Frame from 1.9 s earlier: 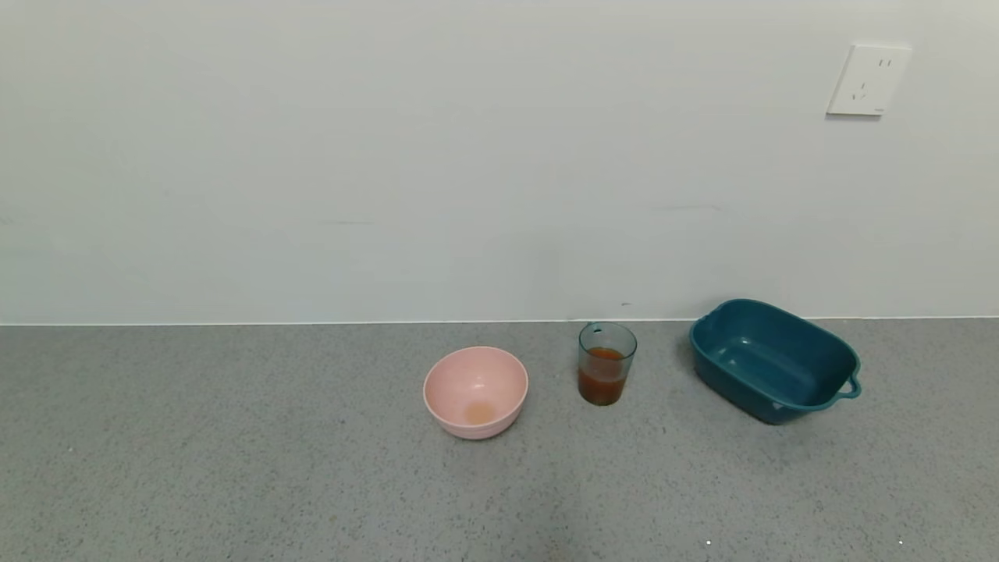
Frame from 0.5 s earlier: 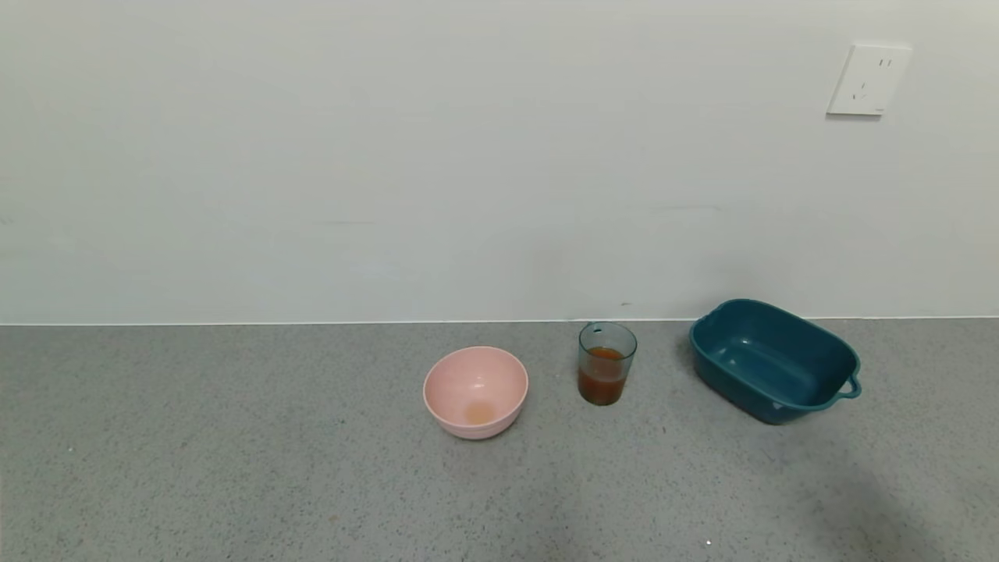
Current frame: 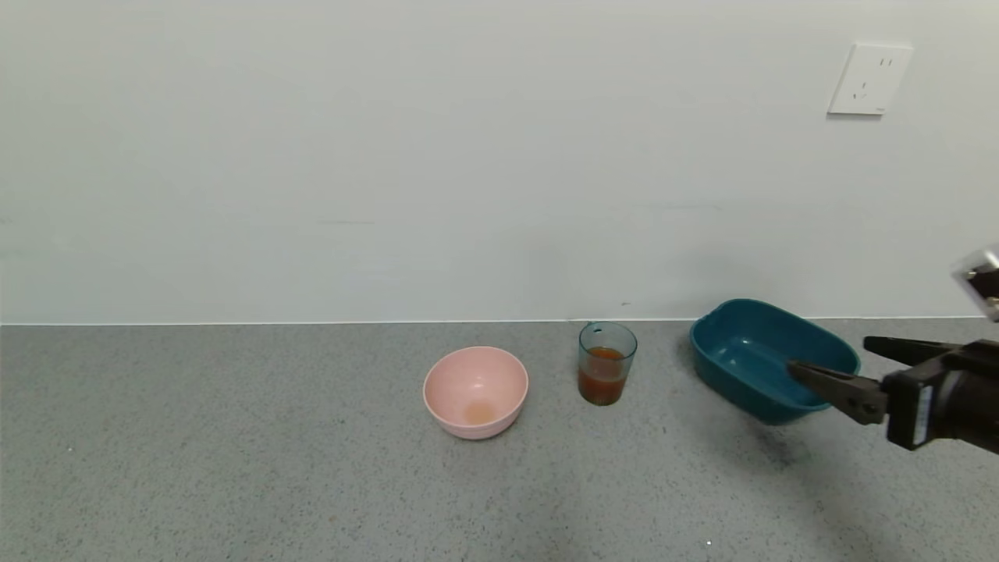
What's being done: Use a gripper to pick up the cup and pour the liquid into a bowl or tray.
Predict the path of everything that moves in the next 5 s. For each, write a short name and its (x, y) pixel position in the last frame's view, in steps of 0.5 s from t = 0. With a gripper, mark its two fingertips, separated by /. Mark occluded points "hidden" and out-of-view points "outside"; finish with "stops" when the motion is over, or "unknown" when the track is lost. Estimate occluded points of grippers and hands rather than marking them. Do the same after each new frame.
robot's right gripper: (814, 365)/(888, 342) (676, 393)/(738, 371) (627, 406)/(684, 388) (604, 396)/(660, 383) (588, 386)/(644, 375) (579, 372)/(634, 363) (577, 367)/(631, 359) (573, 362)/(627, 355) (576, 361)/(624, 355) stops

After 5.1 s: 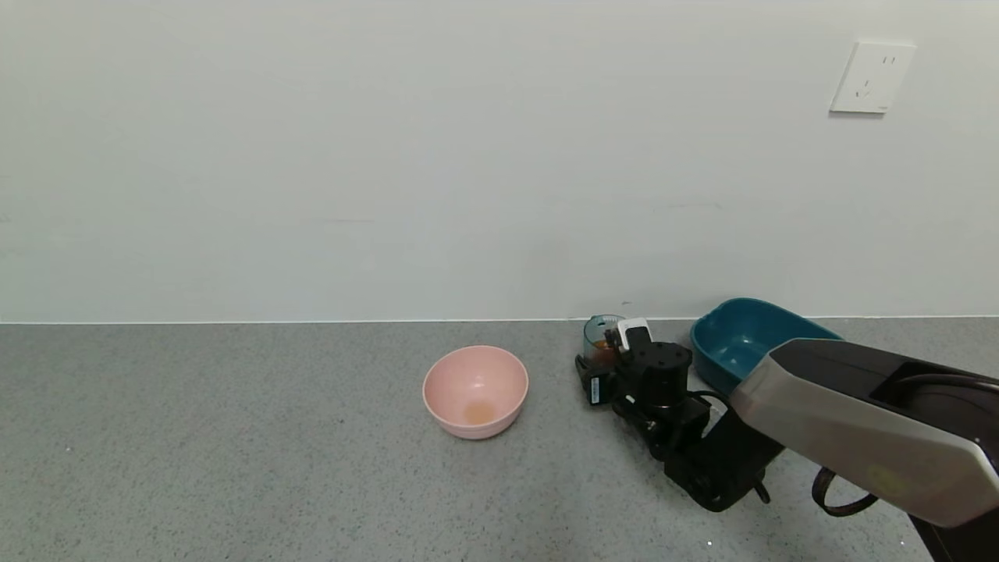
clear blue cup: (609, 356) (604, 344) (596, 330) (587, 325) (578, 321) (569, 317) (560, 320) (549, 325) (545, 331) stops
robot's right gripper: (582, 357)/(625, 351) (578, 347)/(622, 337) (570, 340)/(612, 321) (569, 355)/(607, 327) (565, 351)/(599, 315) (556, 338)/(588, 300) (551, 344)/(579, 303) (544, 346)/(567, 303) (543, 354)/(561, 308) (547, 354)/(559, 307) (543, 345)/(550, 298)

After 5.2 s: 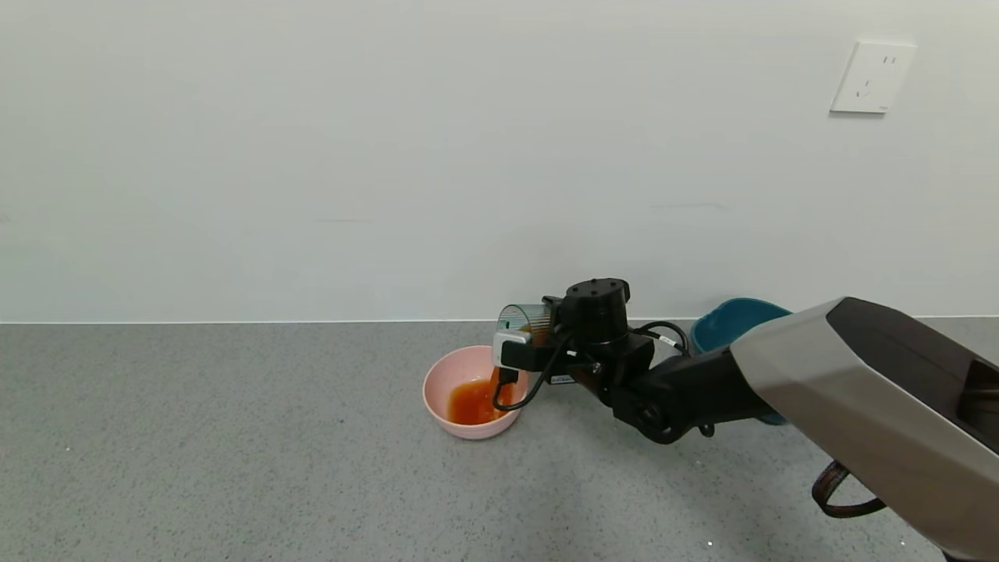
clear blue cup: (537, 331) (538, 332) (533, 321) (526, 315) (524, 313) (517, 315) (520, 312) (524, 308) (546, 307) (591, 294) (626, 284)
robot's right gripper: (542, 345)/(548, 299) (548, 342)/(549, 296) (543, 328)/(540, 281) (540, 325)/(532, 280) (542, 319)/(526, 275) (539, 320)/(520, 277) (539, 320)/(519, 277) (545, 313)/(529, 268) (556, 322)/(556, 272) (590, 319)/(616, 269) (609, 299)/(659, 271)

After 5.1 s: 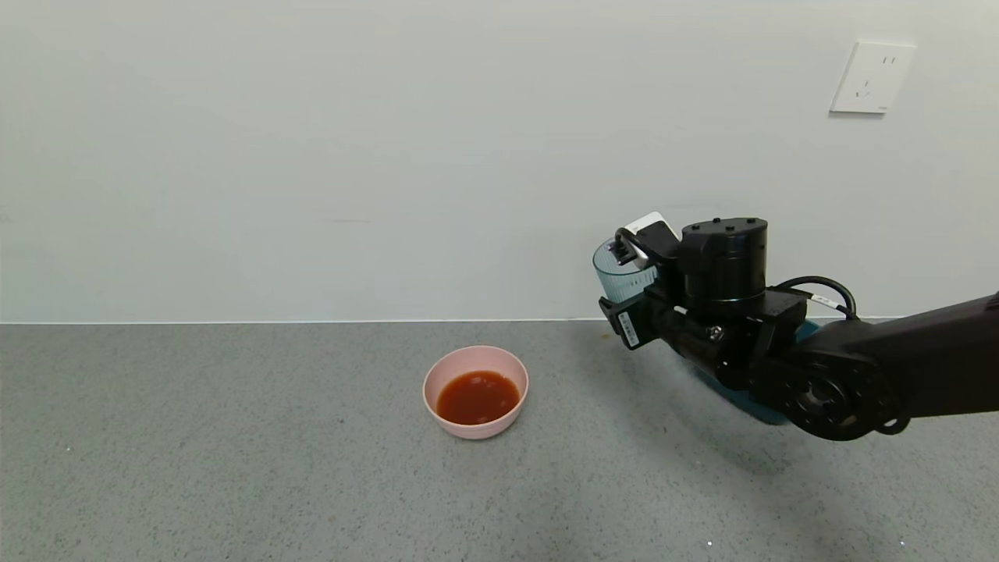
clear blue cup: (631, 283) (629, 292) (621, 303) (615, 312) (601, 325) (595, 335) (595, 347) stops
robot's right gripper: (609, 299)/(661, 275) (596, 304)/(651, 296) (590, 312)/(643, 305) (585, 321)/(637, 314) (575, 332)/(624, 326) (571, 338)/(617, 333) (573, 347)/(617, 342) (573, 352)/(616, 347) (571, 353)/(618, 348) (570, 355)/(622, 349) (578, 363)/(634, 352)

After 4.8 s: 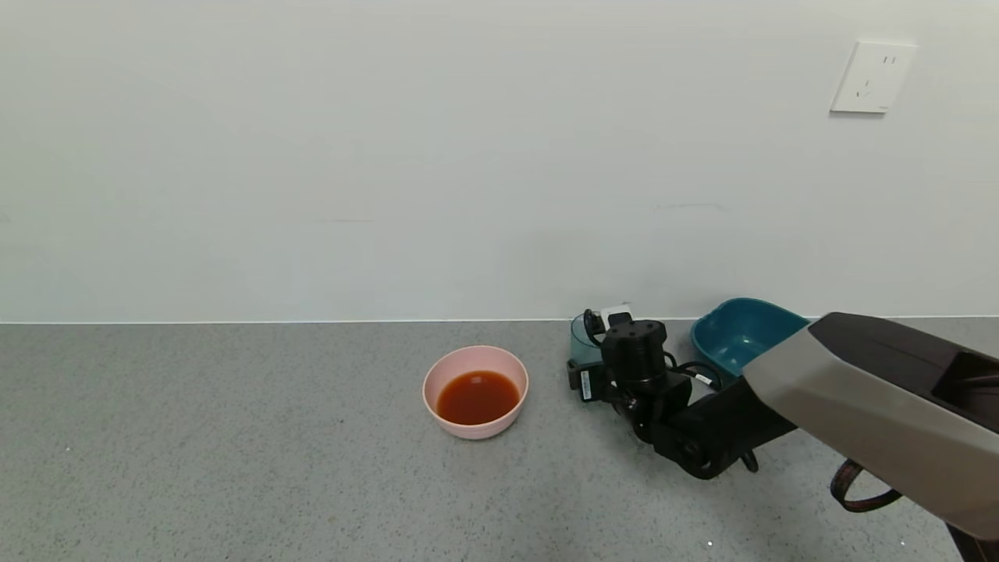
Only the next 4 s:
robot's right gripper: (574, 361)/(628, 353) (594, 360)/(656, 346) (672, 352)/(747, 333) (833, 407)/(913, 374) outside outside outside (939, 502)/outside outside

